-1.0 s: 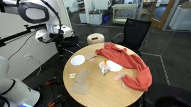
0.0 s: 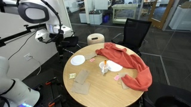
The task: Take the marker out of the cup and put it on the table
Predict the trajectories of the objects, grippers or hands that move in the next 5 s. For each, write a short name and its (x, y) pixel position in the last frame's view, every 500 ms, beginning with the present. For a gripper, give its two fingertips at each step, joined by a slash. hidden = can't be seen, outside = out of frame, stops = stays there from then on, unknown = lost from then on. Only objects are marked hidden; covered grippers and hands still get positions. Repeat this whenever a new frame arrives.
gripper: (62, 58)/(60, 53) (63, 58)/(61, 53) (75, 58)/(72, 53) (91, 58)/(84, 54) (96, 56)/(88, 53) (96, 56)/(88, 53) (98, 59)/(90, 57) (102, 63)/(94, 62) (103, 64)/(95, 62) (104, 65)/(97, 63) (105, 64)/(100, 63)

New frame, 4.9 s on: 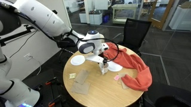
orange marker: (105, 65) (105, 65) (105, 65) (105, 65) (105, 65) (105, 64) (106, 62) (105, 63) (102, 72) (99, 79) (96, 86)
gripper: (105, 64)/(99, 63) (106, 64)/(102, 64) (107, 64)/(103, 64) (107, 65)/(104, 64) (106, 66)/(105, 65) (106, 65)/(105, 65) (108, 60)/(107, 60) (107, 58)/(106, 58) (104, 69)/(103, 69) (99, 79)/(99, 78) (98, 85)/(98, 84)

